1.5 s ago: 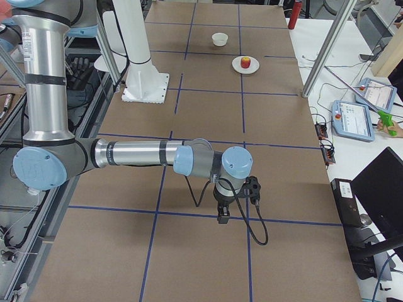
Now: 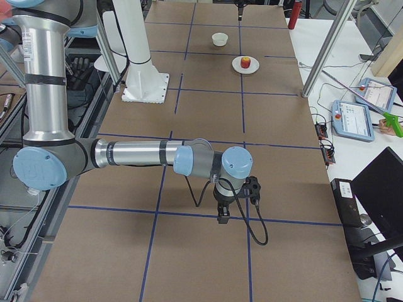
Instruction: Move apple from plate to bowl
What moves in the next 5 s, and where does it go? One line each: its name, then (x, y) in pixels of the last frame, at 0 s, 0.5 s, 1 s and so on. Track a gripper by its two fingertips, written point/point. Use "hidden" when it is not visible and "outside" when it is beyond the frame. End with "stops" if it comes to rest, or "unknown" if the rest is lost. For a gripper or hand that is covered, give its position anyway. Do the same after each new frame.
red-yellow apple: (246, 62) (246, 62) (246, 62) (246, 62) (246, 62) (246, 62) (245, 59) (244, 52) (238, 46) (231, 39) (223, 33)
robot's left gripper: (239, 19)/(238, 24) (239, 39)/(240, 45) (242, 50)/(244, 56) (244, 56)/(246, 63) (243, 60)/(245, 67) (243, 61)/(245, 68) (243, 64)/(245, 69) (243, 56)/(245, 61) (233, 42)/(233, 46) (223, 33)/(223, 37) (222, 35)/(222, 38)

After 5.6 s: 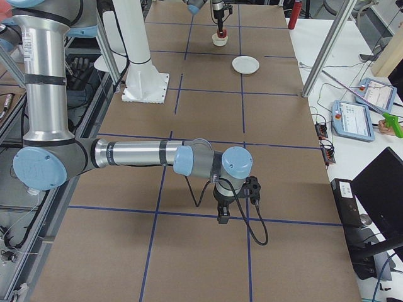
robot's left gripper: (220, 37)/(220, 41) (219, 38)/(219, 42) (219, 36)/(219, 41) (225, 28)/(223, 33) (239, 11)/(235, 17) (235, 0)/(233, 6) outside/(221, 4) outside/(217, 3) stops

